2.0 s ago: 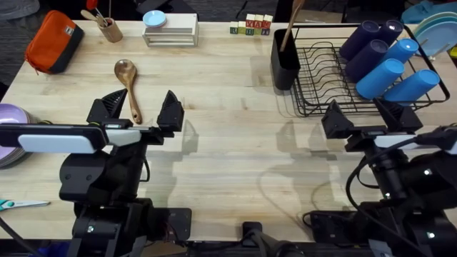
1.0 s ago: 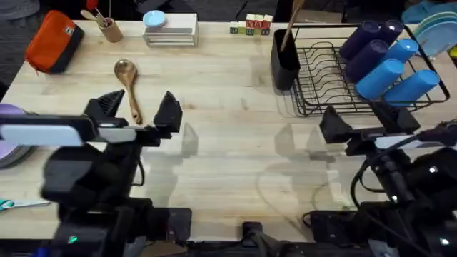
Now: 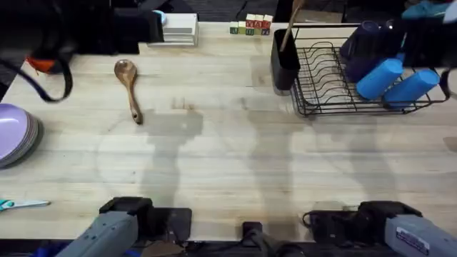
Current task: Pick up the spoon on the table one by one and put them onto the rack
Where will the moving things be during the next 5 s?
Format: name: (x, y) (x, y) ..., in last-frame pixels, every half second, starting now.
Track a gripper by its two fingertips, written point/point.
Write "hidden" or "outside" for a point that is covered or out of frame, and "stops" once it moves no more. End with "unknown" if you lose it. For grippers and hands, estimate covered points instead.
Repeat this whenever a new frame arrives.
robot's left gripper: (94, 29)/(147, 29) (105, 29)/(154, 30) (96, 30)/(145, 31) (53, 58)/(100, 49) (74, 82)/(110, 67) (86, 79)/(117, 62) (95, 85)/(125, 71) (106, 93)/(134, 81) (116, 93)/(144, 84) (122, 91)/(138, 86) (130, 88)/(130, 88)
robot's right gripper: (355, 45)/(400, 45) (355, 33)/(399, 34) stops

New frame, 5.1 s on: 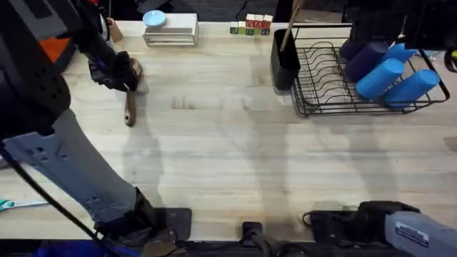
wooden spoon: (131, 90) (156, 73) (176, 51) (213, 37) (251, 24) (263, 13) (275, 2) (286, 4) (297, 5) (301, 11) (296, 18)
robot's left gripper: (130, 88)/(131, 88) (156, 71)/(156, 71) (177, 49)/(177, 49) (225, 53)/(225, 53) (255, 18)/(255, 18) outside outside outside outside outside (304, 11)/(304, 12)

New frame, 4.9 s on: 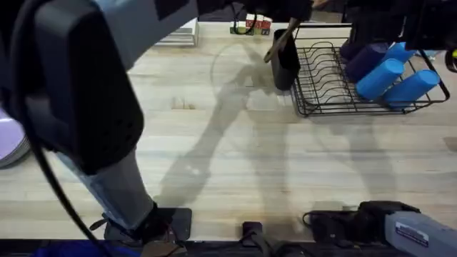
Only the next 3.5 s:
wooden spoon: (297, 23) (302, 12) (315, 18) (314, 23) (310, 28) (300, 33) stops
robot's left gripper: (308, 12)/(308, 12) outside (335, 4)/(335, 4) (332, 6)/(332, 6) (312, 29)/(312, 30) (298, 45)/(298, 45) (291, 46)/(300, 48) (281, 40)/(311, 47)

